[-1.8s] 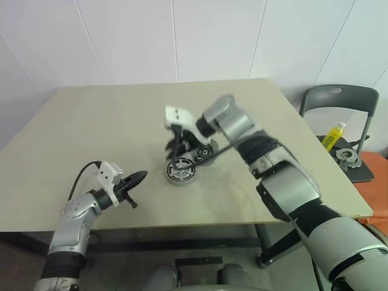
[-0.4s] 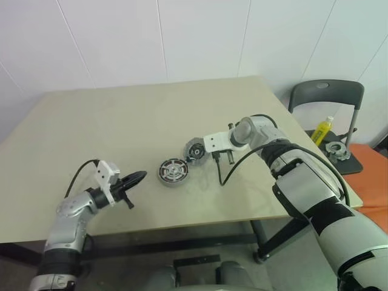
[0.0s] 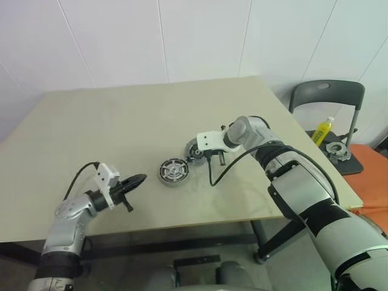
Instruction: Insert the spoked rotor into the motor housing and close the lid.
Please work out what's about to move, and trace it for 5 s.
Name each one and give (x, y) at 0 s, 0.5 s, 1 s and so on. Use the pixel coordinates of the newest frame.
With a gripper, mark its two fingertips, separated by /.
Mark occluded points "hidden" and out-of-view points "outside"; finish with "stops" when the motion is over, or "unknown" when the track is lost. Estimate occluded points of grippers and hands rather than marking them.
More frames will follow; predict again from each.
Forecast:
grey hinged lid: (197, 151) (192, 150) (184, 151) (176, 159) (173, 167) (173, 168) (172, 170) stops
left gripper: (145, 175)/(147, 176) (148, 177)/(149, 178) (149, 177)/(151, 179) (149, 176)/(150, 178) (149, 176)/(150, 178) (149, 176)/(151, 178) (150, 176)/(151, 178) (153, 178)/(154, 179) stops
right gripper: (198, 150)/(198, 147) (195, 147)/(195, 145) (189, 149)/(189, 147) (180, 163)/(181, 161) (172, 162)/(173, 160) (164, 160)/(169, 151) (159, 179)/(168, 159) (160, 178)/(170, 159) (163, 176)/(172, 158) stops

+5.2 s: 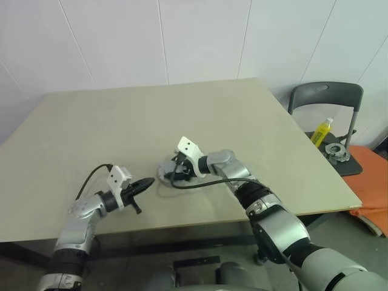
round grey motor housing: (173, 173) (174, 173) (177, 172) (181, 172) (181, 172) (181, 172) (184, 172) (188, 172) (190, 173) stops
grey hinged lid: (173, 171) (174, 169) (177, 169) (181, 168) (180, 169) (181, 170) (184, 170) (188, 169) (190, 170) stops
left gripper: (154, 178)/(155, 179) (153, 178)/(155, 179) (154, 178)/(155, 179) (151, 175)/(152, 177) (152, 175)/(153, 177) (152, 175)/(153, 177) (155, 172)/(157, 174) (170, 163)/(172, 165) (190, 157)/(192, 159) (187, 160)/(189, 163) (185, 164)/(187, 167)
right gripper: (164, 176)/(172, 159) (164, 173)/(172, 157) (167, 173)/(175, 156) (171, 172)/(179, 157) (171, 173)/(178, 157) (173, 174)/(179, 157) (176, 174)/(182, 157) (179, 173)/(185, 157) (182, 175)/(189, 157) (185, 178)/(192, 159) (187, 176)/(195, 159)

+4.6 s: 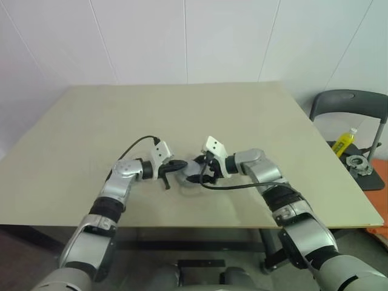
round grey motor housing: (192, 173) (192, 174) (192, 174) (192, 174) (193, 174) (191, 174) (191, 175) (187, 173) (181, 172) (176, 171) (173, 169)
grey hinged lid: (192, 170) (192, 171) (192, 172) (192, 172) (193, 171) (191, 171) (191, 172) (187, 171) (181, 170) (176, 169) (173, 166)
left gripper: (186, 161)/(188, 164) (185, 165)/(187, 168) (187, 169)/(189, 170) (187, 171)/(189, 173) (187, 162)/(189, 165) (182, 163)/(184, 165) (182, 163)/(183, 166) (179, 157)/(181, 158) (179, 142)/(181, 142) (178, 126)/(180, 126) (168, 130)/(169, 129)
right gripper: (186, 178)/(193, 159) (187, 175)/(195, 159) (189, 169)/(198, 156) (204, 166)/(212, 156) (203, 175)/(212, 169) (199, 181)/(204, 180) (193, 180)/(198, 182) (184, 178)/(189, 181) (180, 178)/(185, 182) (176, 178)/(181, 182) (177, 174)/(181, 177)

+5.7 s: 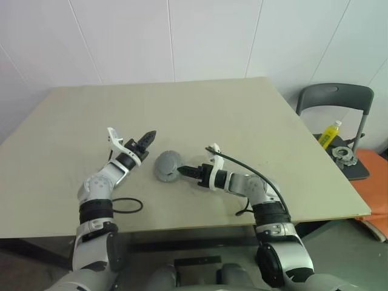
round grey motor housing: (169, 167) (173, 146) (173, 128) (171, 130) (169, 132) (160, 132) (142, 129) (123, 126) (98, 135) (85, 144) (92, 148)
grey hinged lid: (169, 165) (173, 143) (173, 125) (171, 128) (169, 130) (160, 130) (142, 127) (123, 124) (98, 133) (85, 142) (92, 147)
left gripper: (154, 132)/(156, 130) (150, 136)/(152, 134) (148, 142)/(149, 133) (156, 137)/(159, 128) (165, 133)/(168, 122) (160, 132)/(162, 122) (142, 130)/(142, 119) (123, 128)/(122, 117) (102, 136)/(98, 126) (90, 143)/(87, 134) (91, 145)/(98, 136)
right gripper: (177, 169)/(181, 173) (180, 147)/(185, 153) (180, 130)/(186, 137) (178, 132)/(184, 140) (176, 134)/(181, 142) (175, 133)/(180, 141) (174, 127)/(179, 136) (174, 121)/(177, 131) (173, 119)/(177, 129) stops

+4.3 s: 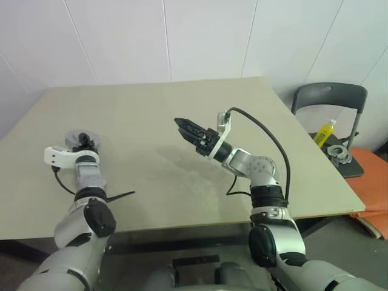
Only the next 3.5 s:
round grey motor housing: (82, 142) (89, 147) (96, 151) (106, 153) (111, 153) stops
grey hinged lid: (82, 141) (89, 145) (96, 149) (106, 151) (111, 152) stops
left gripper: (90, 142)/(82, 133) (91, 144)/(94, 135) (92, 147)/(105, 138) (103, 146)/(125, 142) (120, 142)/(142, 140) (135, 132)/(155, 136) (149, 129)/(169, 135) (158, 134)/(176, 143)
right gripper: (174, 119)/(178, 129) (175, 118)/(179, 128) (176, 118)/(179, 128) (176, 127)/(184, 133) (180, 144)/(195, 141) (188, 144)/(205, 138) (200, 143)/(218, 138) (205, 148)/(223, 141)

